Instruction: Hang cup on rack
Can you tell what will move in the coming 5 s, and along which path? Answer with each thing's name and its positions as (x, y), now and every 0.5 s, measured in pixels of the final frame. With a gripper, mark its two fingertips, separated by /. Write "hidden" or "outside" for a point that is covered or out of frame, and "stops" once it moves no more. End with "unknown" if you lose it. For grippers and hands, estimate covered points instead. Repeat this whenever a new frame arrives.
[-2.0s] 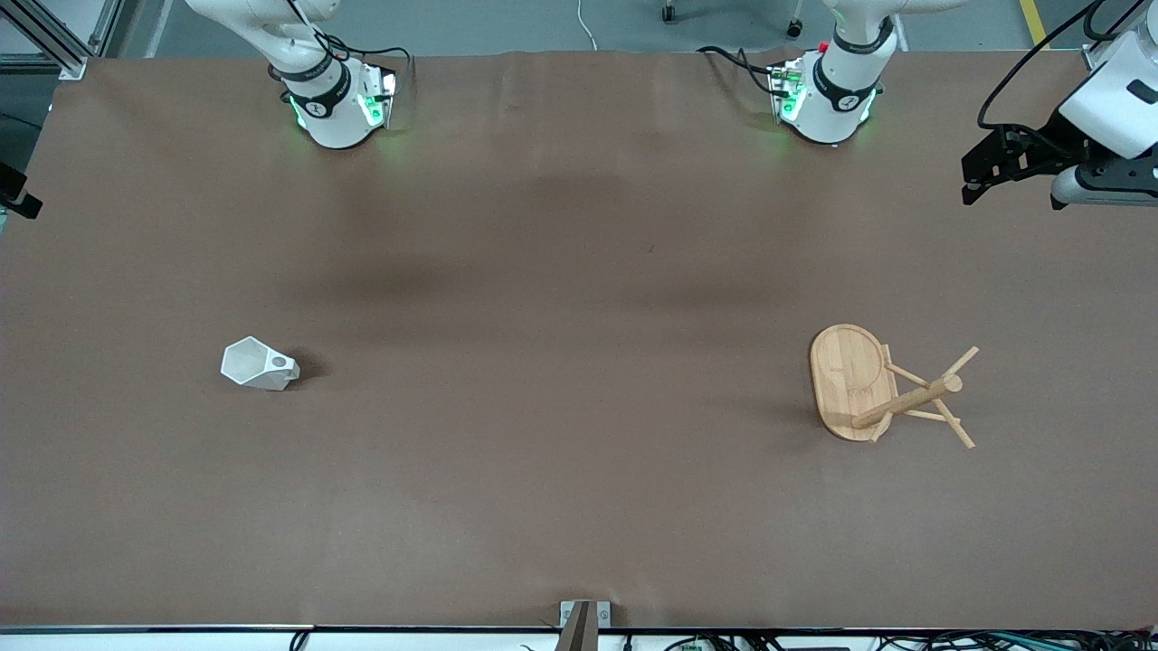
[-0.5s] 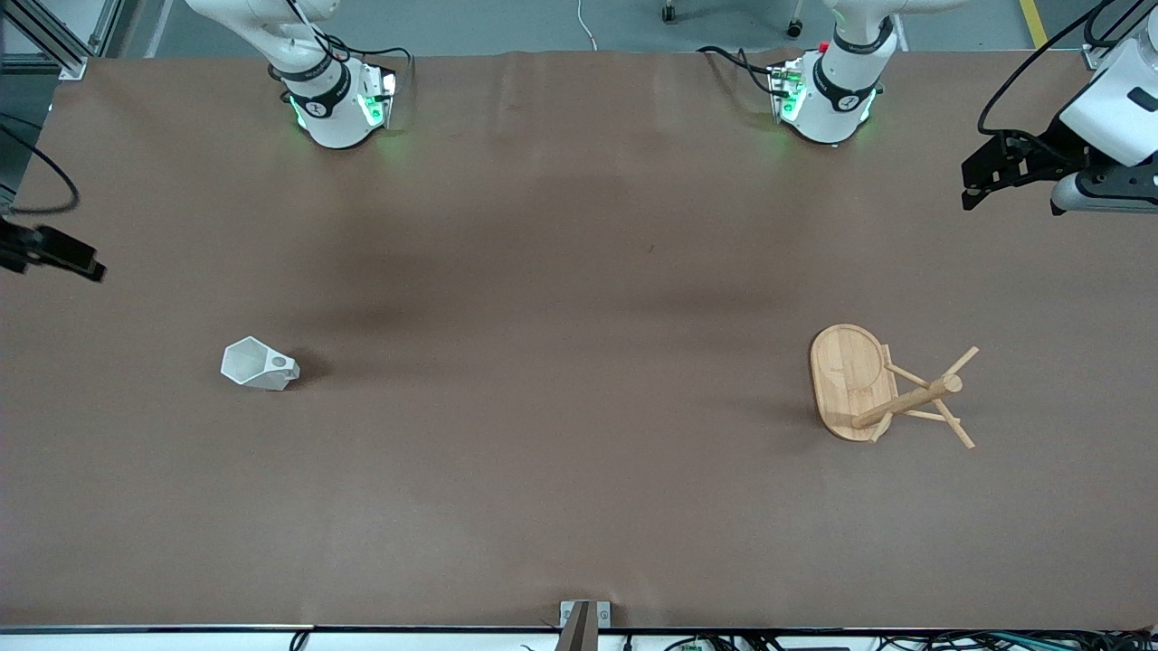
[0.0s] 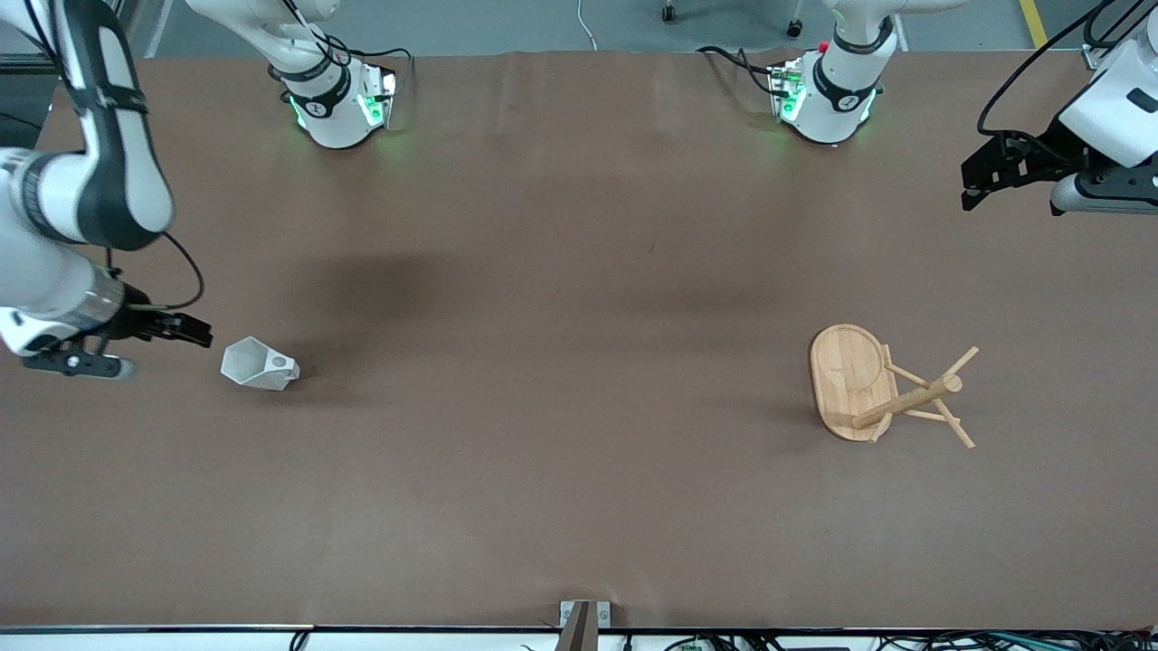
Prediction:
white faceted cup: (259, 363) (259, 363) (259, 363) (258, 368) (276, 369) (356, 338) (454, 287) (530, 238) (559, 219) stops
robot's left gripper: (964, 204)/(1045, 209) (964, 204)/(1045, 209) (964, 204)/(1045, 209) (964, 204)/(1045, 209) (964, 204)/(1045, 209) (963, 205)/(1045, 210) (887, 196)/(960, 212) (687, 164)/(750, 204) (582, 132)/(623, 186) (574, 163)/(596, 222) (572, 180)/(591, 239)
robot's right gripper: (152, 336)/(206, 342) (196, 353)/(244, 359) (209, 357)/(247, 361) (229, 363)/(234, 363) (232, 375)/(235, 375) (324, 347)/(327, 346) (459, 286)/(461, 284) (533, 240)/(534, 238) (556, 222)/(558, 220) stops

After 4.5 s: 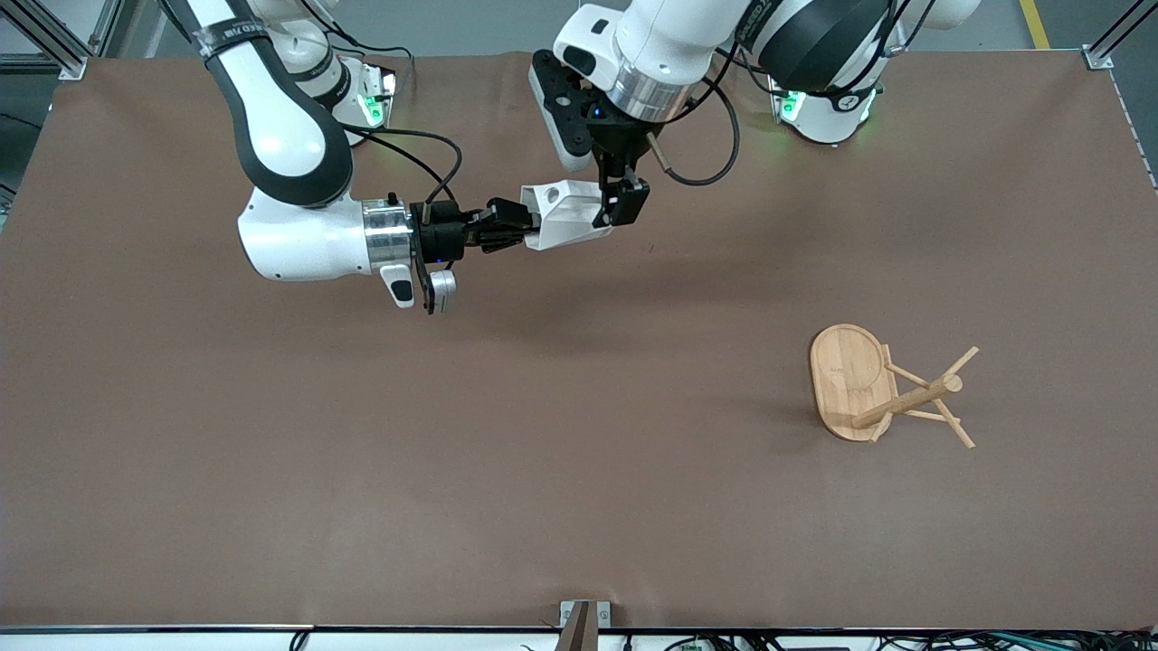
white faceted cup: (565, 213) (565, 213) (565, 213) (565, 213) (563, 216) (574, 237) (615, 278) (668, 296) (731, 326) (773, 359) (808, 372)
robot's left gripper: (574, 162)/(597, 220) (572, 180)/(591, 238) (572, 186)/(588, 234) (572, 188)/(587, 234) (572, 190)/(587, 236) (576, 204)/(603, 245) (606, 243)/(651, 271) (638, 256)/(688, 271) (719, 290)/(765, 307) (757, 327)/(799, 347) (796, 343)/(839, 360)
robot's right gripper: (557, 221)/(558, 220) (558, 216)/(559, 214) (557, 219)/(558, 217) (556, 219)/(559, 215) (489, 250)/(511, 231) (315, 302)/(364, 310) (102, 266)/(159, 282) outside/(54, 198) outside/(70, 201) stops

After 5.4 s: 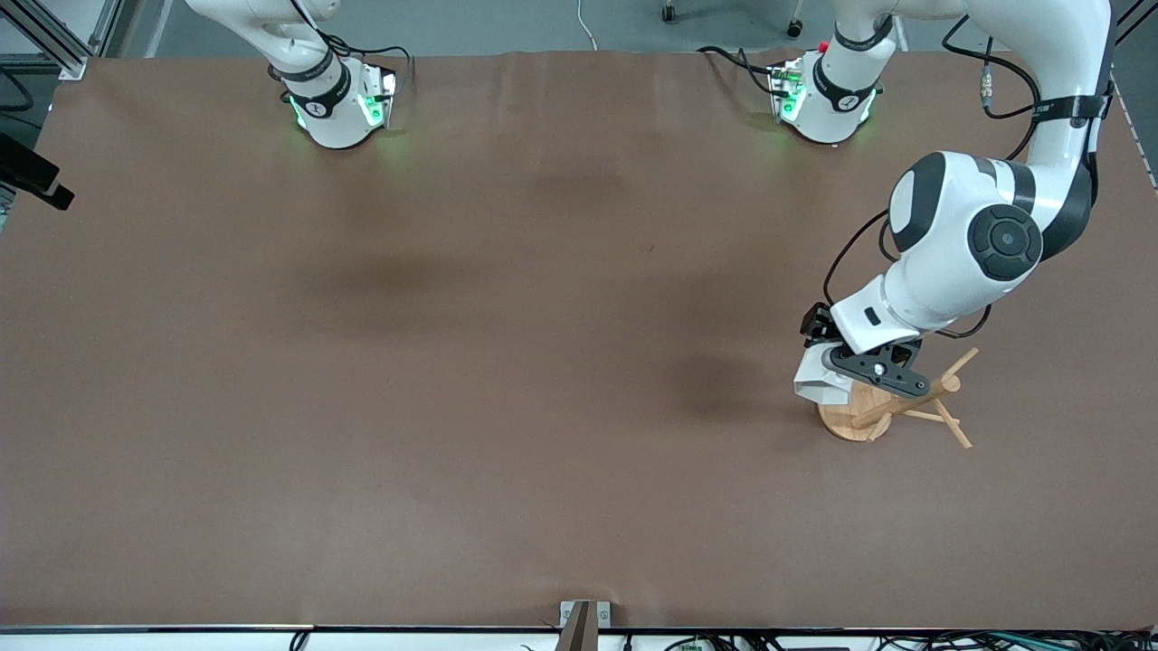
white faceted cup: (825, 371) (841, 369) (850, 365) (859, 367) (866, 370) (867, 379) (872, 383) (878, 388) (884, 390) stops
robot's left gripper: (808, 342)/(851, 358) (824, 340)/(867, 354) (831, 336)/(875, 350) (838, 337)/(882, 351) (843, 341)/(888, 354) (844, 350)/(888, 363) (848, 354)/(893, 366) (848, 353)/(900, 367) (850, 351)/(909, 366) (905, 315)/(973, 331) (951, 267)/(1023, 280)

